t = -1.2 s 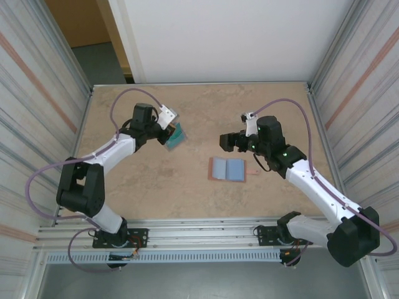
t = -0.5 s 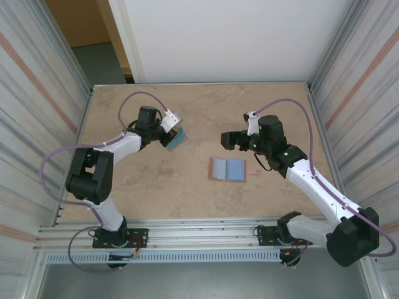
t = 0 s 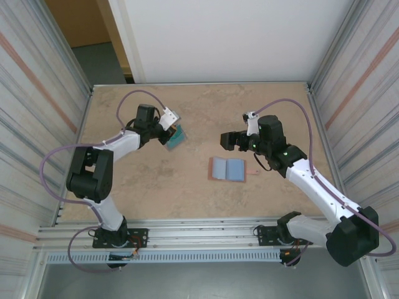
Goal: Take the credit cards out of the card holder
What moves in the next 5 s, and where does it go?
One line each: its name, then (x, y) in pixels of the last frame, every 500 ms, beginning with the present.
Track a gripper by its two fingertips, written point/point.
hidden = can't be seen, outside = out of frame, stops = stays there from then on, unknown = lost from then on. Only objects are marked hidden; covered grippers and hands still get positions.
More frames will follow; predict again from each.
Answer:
robot's left gripper: (175, 127)/(175, 127) (176, 128)/(176, 128) (176, 130)/(176, 131) (175, 129)/(176, 131) (159, 121)/(167, 126) (137, 130)/(159, 139) (130, 140)/(153, 145) (119, 140)/(142, 141) (121, 138)/(143, 139) (121, 136)/(142, 138) (125, 138)/(145, 140)
robot's right gripper: (221, 135)/(240, 132) (221, 135)/(240, 132) (221, 135)/(240, 132) (222, 135)/(240, 132) (232, 134)/(251, 132) (251, 140)/(272, 142) (264, 150)/(288, 152) (272, 147)/(295, 152) (273, 143)/(296, 147) (271, 141)/(293, 145) (272, 139)/(293, 143)

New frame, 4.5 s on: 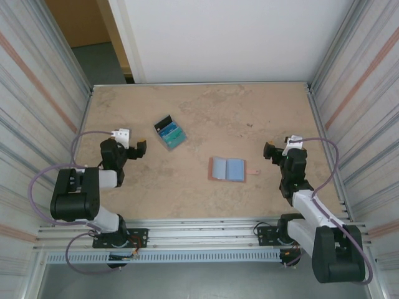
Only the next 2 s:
robot's right gripper: (271, 141)/(293, 145) (272, 140)/(293, 143) (270, 142)/(290, 145) (267, 134)/(287, 137) (267, 135)/(287, 137)

